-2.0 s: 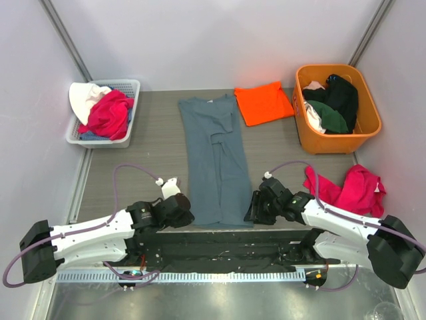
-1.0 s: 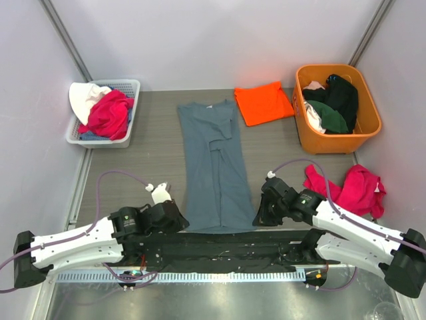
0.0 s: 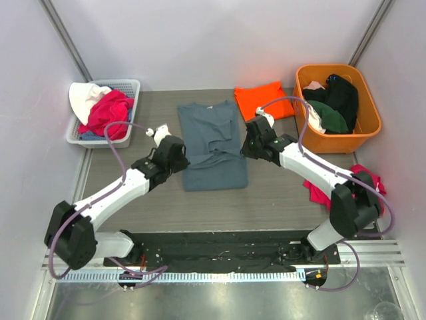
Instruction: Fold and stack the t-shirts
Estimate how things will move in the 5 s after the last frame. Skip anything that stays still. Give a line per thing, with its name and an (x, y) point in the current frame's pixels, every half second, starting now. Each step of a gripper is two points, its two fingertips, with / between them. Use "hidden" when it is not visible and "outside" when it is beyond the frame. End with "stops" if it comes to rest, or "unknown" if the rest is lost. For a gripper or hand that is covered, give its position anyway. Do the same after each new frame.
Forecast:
grey-blue t-shirt: (212, 146) (212, 143) (212, 143) (212, 143) (212, 143) (212, 143) (212, 144) (210, 147) (209, 160) (210, 176) (211, 178)
robot's left gripper: (186, 160)/(186, 160) (191, 149)/(191, 149) (172, 126)/(188, 115) (175, 180)/(193, 171) (178, 186)/(194, 178) (188, 183)/(193, 180) (191, 181)/(191, 181) (190, 179)/(190, 179) (183, 200)/(183, 200) (182, 217)/(182, 217) (181, 188)/(181, 188)
robot's right gripper: (243, 152)/(243, 152) (237, 144)/(237, 144) (246, 116)/(257, 121) (246, 156)/(258, 160) (245, 168)/(257, 171) (243, 172)/(255, 175) (239, 174)/(249, 176) (242, 176)/(242, 176) (242, 197)/(242, 197) (242, 216)/(242, 216) (237, 191)/(237, 191)

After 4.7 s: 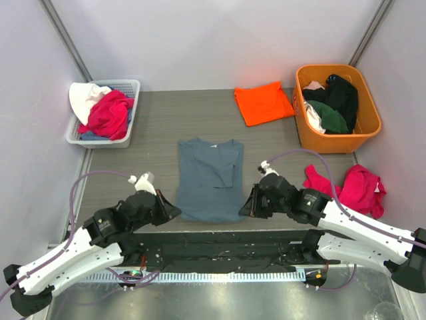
grey-blue t-shirt: (210, 181) (211, 176) (211, 171) (210, 167) (209, 163) stops
robot's left gripper: (180, 210)/(180, 210) (187, 180)/(187, 180) (186, 154)/(186, 154) (190, 141)/(190, 141) (165, 141)/(181, 130) (167, 154)/(185, 145) (164, 164)/(182, 155) (165, 170)/(183, 161) stops
robot's right gripper: (241, 212)/(241, 212) (239, 177)/(239, 177) (241, 156)/(241, 156) (238, 143)/(238, 143) (243, 131)/(255, 137) (240, 125)/(253, 130) (247, 134)/(261, 138) (248, 162)/(266, 167) (231, 154)/(246, 160) (228, 149)/(242, 155) (229, 159)/(230, 159)

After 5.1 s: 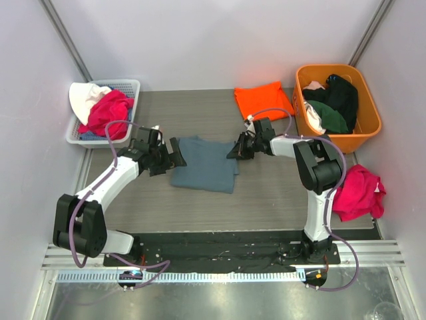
grey-blue t-shirt: (205, 165) (214, 139) (222, 124) (238, 101) (250, 100) (261, 99) (264, 99) stops
robot's left gripper: (166, 171)/(186, 164) (165, 172)/(185, 166) (165, 174)/(185, 167) (163, 173)/(182, 166) (160, 172)/(179, 165) (160, 175)/(179, 167) (161, 174)/(180, 166) (164, 173)/(182, 165) (181, 166)/(196, 156) (225, 139)/(233, 128) (235, 130)/(240, 117)
robot's right gripper: (229, 158)/(229, 158) (230, 122)/(230, 122) (239, 110)/(239, 110) (251, 82)/(251, 82) (279, 77)/(279, 77) (277, 79)/(286, 80) (272, 82)/(291, 84) (223, 107)/(242, 105) (238, 116)/(257, 115) (253, 89)/(276, 93) (261, 104)/(285, 108)

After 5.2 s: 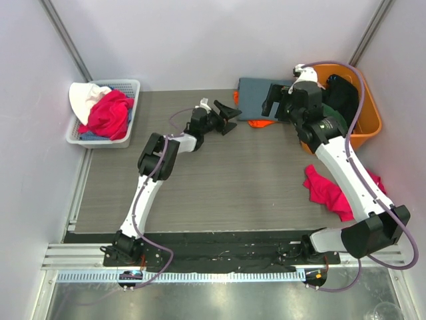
grey-blue t-shirt: (266, 99) (266, 99) (266, 99) (266, 99) (266, 99) (267, 99) (266, 100) (265, 104) (263, 108) stops
robot's left gripper: (236, 124)/(241, 112) (237, 122)/(245, 111) (242, 120)/(245, 116) (243, 120)/(243, 120) (245, 118)/(245, 118) (251, 117)/(252, 117) (256, 107)/(256, 107) (264, 124)/(264, 123) (242, 146)/(250, 133) (214, 153)/(228, 142) (191, 165)/(207, 153)
robot's right gripper: (264, 105)/(289, 108) (265, 112)/(289, 115) (266, 112)/(291, 115) (267, 120)/(291, 123) (266, 125)/(291, 127) (267, 126)/(291, 129) (267, 127)/(292, 130) (268, 128)/(293, 130) (268, 128)/(293, 130) (259, 130)/(280, 133) (256, 131)/(274, 137)

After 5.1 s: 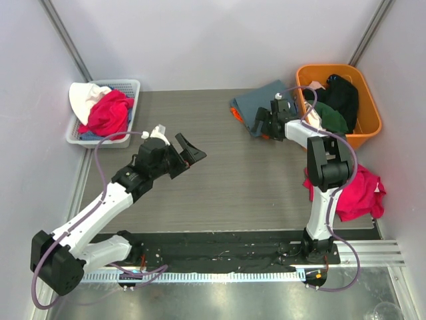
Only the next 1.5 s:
robot's left gripper: (189, 165)/(205, 154) (180, 168)/(195, 156) (174, 168)/(191, 157) (160, 165)/(181, 158)
robot's right gripper: (252, 131)/(270, 137) (236, 122)/(252, 130) (232, 115)/(248, 122) (258, 113)/(278, 117)

